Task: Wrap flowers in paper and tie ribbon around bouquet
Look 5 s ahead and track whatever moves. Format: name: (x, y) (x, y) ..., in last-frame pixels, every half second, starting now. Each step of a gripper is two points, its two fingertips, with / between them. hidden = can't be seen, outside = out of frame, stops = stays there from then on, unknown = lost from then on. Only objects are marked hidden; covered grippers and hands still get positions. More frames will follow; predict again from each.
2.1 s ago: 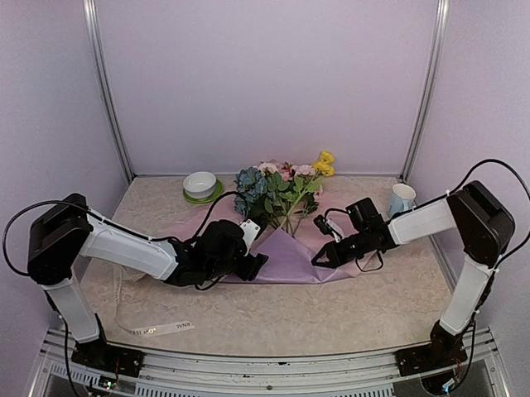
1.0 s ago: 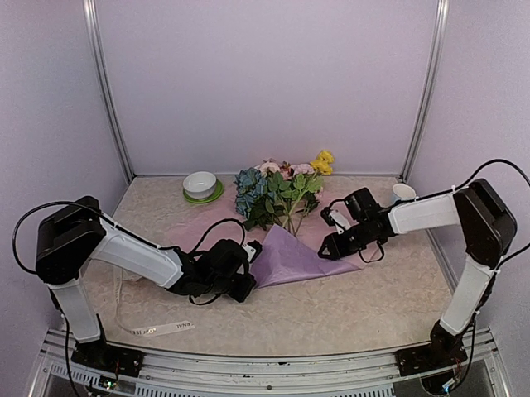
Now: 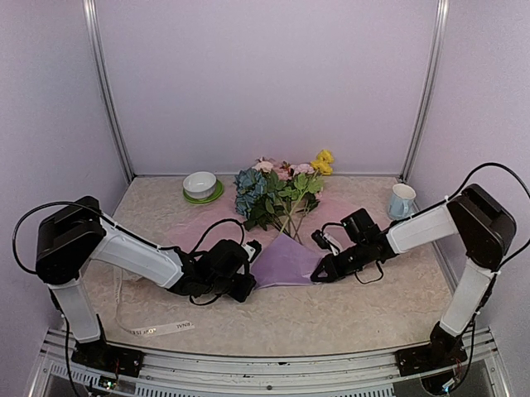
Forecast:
robot's left gripper: (247, 281)/(254, 285) (244, 282)/(252, 286) (244, 282)/(251, 287) (243, 282)/(251, 286) (270, 255)/(282, 263) (300, 271)/(308, 279) stops
robot's right gripper: (313, 278)/(314, 278) (343, 274)/(343, 274) (359, 257)/(364, 257) (314, 256)/(320, 254) (315, 276)/(321, 274) (315, 275)/(320, 274) (340, 248)/(355, 249) (353, 261)/(366, 268) (348, 260)/(356, 266) (346, 253)/(359, 268) (340, 264)/(352, 280)

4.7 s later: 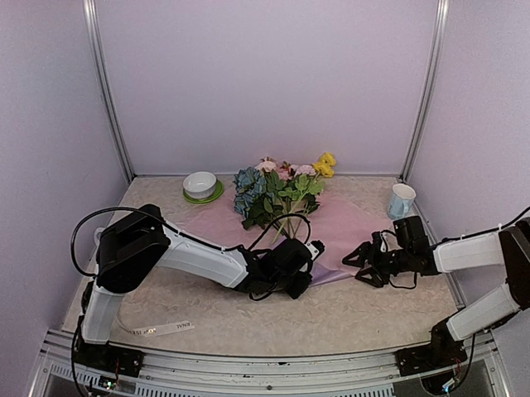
pink and purple wrapping paper: (277, 237) (277, 237) (277, 237) (271, 235) (261, 232) (255, 231) (255, 233) stops
robot's left gripper: (299, 272)/(307, 280) (299, 272)/(307, 279) (298, 272)/(306, 279) (298, 269)/(307, 276) (298, 268)/(306, 274) (290, 266)/(300, 272) (280, 262)/(290, 269) (241, 262)/(254, 267) (259, 268)/(259, 268) (262, 265)/(263, 266) (244, 239)/(259, 245)
robot's right gripper: (343, 260)/(356, 275) (331, 264)/(342, 278) (338, 274)/(339, 274) (337, 264)/(337, 264) (309, 251)/(310, 251) (291, 254)/(292, 254) (293, 255)/(293, 255) (293, 256)/(293, 256) (291, 254)/(291, 254) (278, 264)/(278, 264) (278, 265)/(278, 265)

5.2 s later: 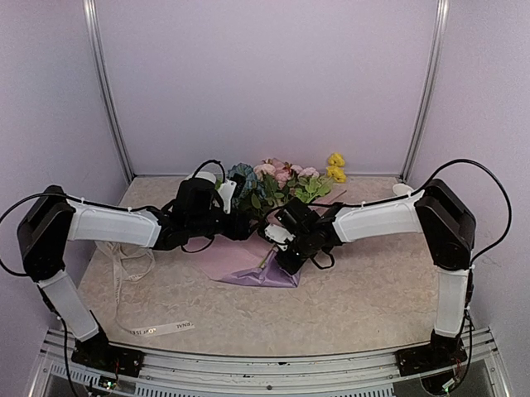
robot's left gripper: (246, 215)/(262, 221) (283, 168)/(302, 179) (310, 189)/(329, 206) (295, 199)/(295, 200) (271, 201)/(271, 201) (260, 214)/(260, 214) (257, 216)/(257, 216) (254, 218)/(254, 218) (253, 218)/(253, 218) (253, 218)/(253, 218) (256, 225)/(256, 225)
robot's right gripper: (280, 264)/(280, 264) (281, 266)/(281, 266) (282, 268)/(282, 268) (282, 268)/(282, 268) (279, 273)/(285, 261) (272, 259)/(283, 241) (276, 264)/(277, 263) (290, 287)/(290, 287) (300, 268)/(314, 267) (291, 276)/(295, 278) (299, 285)/(299, 285)

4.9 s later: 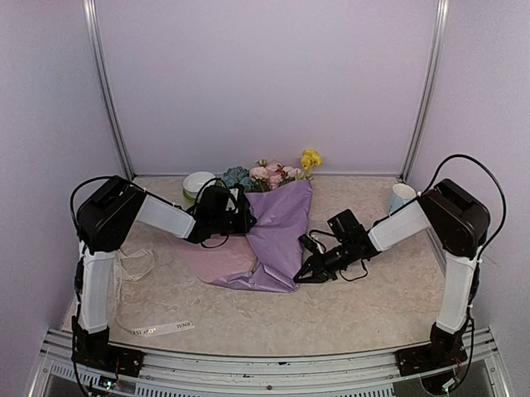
pink and purple wrapping paper: (250, 238) (257, 255) (257, 255) (256, 255) (255, 255) (253, 254) (251, 255) stops
bunch of flowers: (270, 194) (272, 205) stops
robot's left gripper: (254, 221)/(254, 221) (264, 238)/(264, 238) (262, 237)/(262, 237) (262, 238)/(262, 238) (266, 234)/(266, 234) (259, 235)/(259, 235) (257, 238)/(257, 238) (256, 240)/(256, 240) (257, 241)/(257, 241) (253, 243)/(260, 243) (214, 225)/(238, 219)
robot's right gripper: (295, 281)/(295, 281) (312, 298)/(314, 299) (307, 227)/(313, 228) (320, 219)/(325, 220) (309, 204)/(313, 205) (306, 264)/(310, 264) (304, 271)/(309, 270) (291, 308)/(292, 307) (286, 292)/(287, 290) (266, 293)/(268, 292) (267, 295)/(269, 293)

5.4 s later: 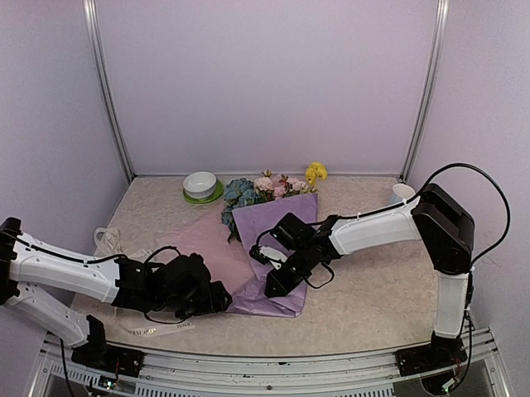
pink and purple wrapping paper: (248, 256) (248, 256) (251, 254) (268, 245) (269, 245) (265, 249) (256, 256) (252, 259) stops
robot's left gripper: (204, 305)/(231, 299) (211, 310)/(233, 300) (226, 304)/(228, 304) (259, 290)/(259, 290) (270, 285)/(270, 285) (245, 306)/(245, 306) (208, 315)/(222, 316) (265, 305)/(273, 308) (242, 329)/(250, 331) (259, 320)/(267, 324) (261, 313)/(266, 315)
robot's right gripper: (266, 295)/(269, 293) (266, 295)/(269, 293) (266, 295)/(269, 294) (267, 295)/(269, 294) (276, 293)/(278, 292) (279, 291)/(281, 291) stops

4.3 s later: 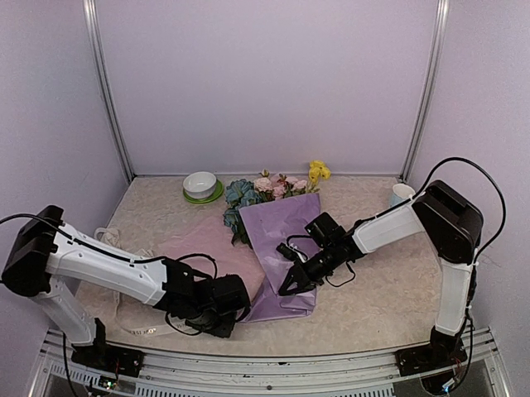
robot's left gripper: (221, 325)/(229, 328) (264, 311)/(269, 313) (235, 324)/(241, 326) (206, 323)/(212, 323) (173, 300)/(201, 289) (201, 288)/(222, 272) (215, 284)/(233, 272) (213, 303)/(235, 290) (227, 323)/(249, 305) (235, 321)/(252, 306) (233, 315)/(251, 297)

